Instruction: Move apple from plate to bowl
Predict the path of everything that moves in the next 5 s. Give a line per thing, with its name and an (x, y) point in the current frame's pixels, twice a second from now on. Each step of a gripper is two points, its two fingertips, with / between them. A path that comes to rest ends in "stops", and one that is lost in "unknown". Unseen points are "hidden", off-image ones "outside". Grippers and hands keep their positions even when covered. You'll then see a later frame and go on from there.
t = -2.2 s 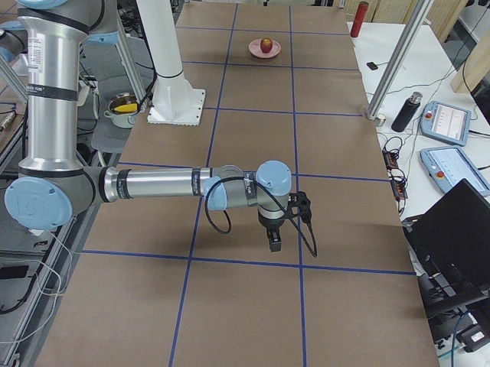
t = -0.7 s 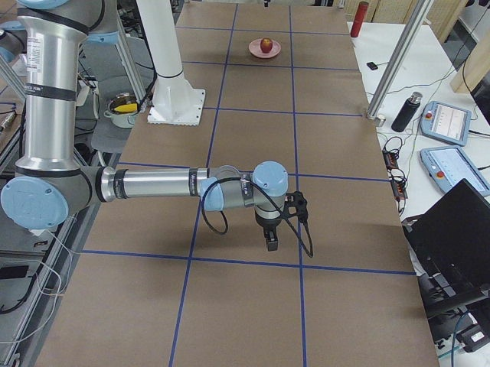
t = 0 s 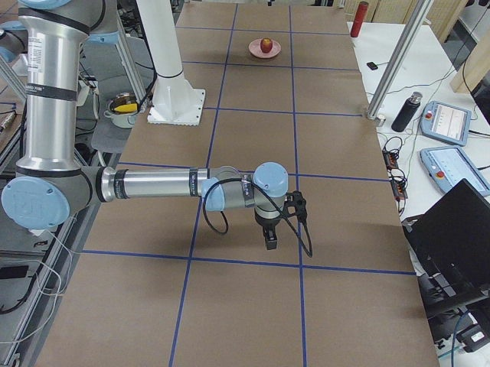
pink bowl: hidden hidden hidden (266, 189) (269, 183) (272, 177) (278, 155) (284, 132) (289, 109) stops
black water bottle: (407, 112) (407, 112) (407, 112) (407, 112) (407, 112) (407, 112) (407, 112) (407, 112) (407, 112) (413, 112) (422, 111)
robot's left gripper: (274, 2)/(270, 7) (274, 2)/(271, 6) (274, 2)/(271, 6) (274, 2)/(271, 6) (274, 2)/(271, 6) (274, 2)/(271, 6) (273, 11)/(270, 15) (270, 21)/(267, 25) (269, 26)/(267, 31) (268, 29)/(266, 34) (267, 34)/(265, 40)
robot's right gripper: (264, 219)/(269, 244) (268, 205)/(272, 229) (267, 190)/(270, 211) (270, 191)/(272, 210) (270, 197)/(271, 204) (273, 186)/(273, 187) (278, 138)/(278, 139) (286, 116)/(285, 116) (285, 113)/(285, 114) (284, 113)/(283, 114) (285, 109)/(283, 114)

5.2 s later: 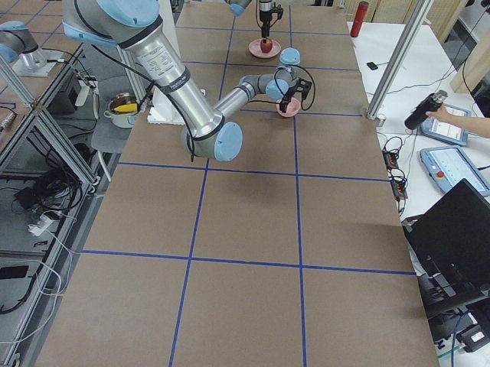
red apple: (266, 45) (266, 45) (265, 46) (270, 54) (280, 70) (284, 85) (287, 99) (287, 101) stops
robot's left gripper: (268, 37)/(265, 43) (270, 41)/(267, 47) (270, 42)/(267, 48) (268, 44)/(266, 48) (281, 64)/(281, 68) (291, 89)/(292, 95) (290, 94)/(291, 101) (290, 96)/(291, 103) stops
robot's right gripper: (288, 104)/(284, 112) (288, 108)/(281, 123) (285, 123)/(279, 138) (284, 150)/(280, 167) (279, 185)/(279, 205) (277, 196)/(277, 216) stops

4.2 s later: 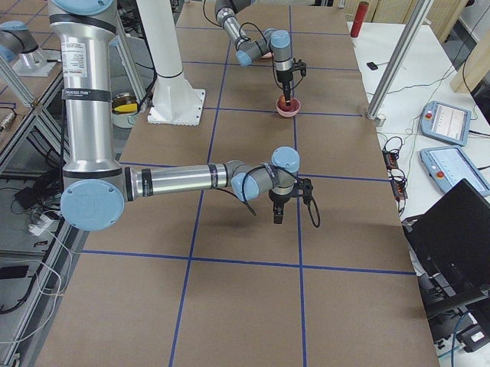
robot's left gripper: (288, 98)/(289, 105) (288, 97)/(289, 106) (287, 92)/(286, 100) (278, 60)/(275, 68) (280, 21)/(274, 29) (278, 7)/(272, 12) (277, 5)/(271, 10) (275, 5)/(269, 10) (275, 4)/(271, 10) (276, 2)/(272, 8) outside/(270, 5)
robot's right gripper: (277, 200)/(277, 221) (277, 199)/(277, 220) (277, 199)/(276, 220) (280, 200)/(279, 222) (279, 208)/(279, 230) (276, 213)/(277, 236) (275, 216)/(276, 240) (273, 214)/(275, 238) (271, 208)/(272, 232) (270, 218)/(272, 242) (265, 220)/(267, 245)

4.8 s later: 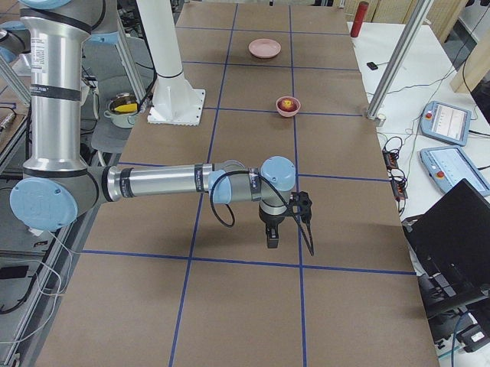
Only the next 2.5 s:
robot's left gripper: (275, 1)/(271, 6) outside/(269, 4) outside/(271, 4) outside/(273, 4) outside/(275, 3) outside

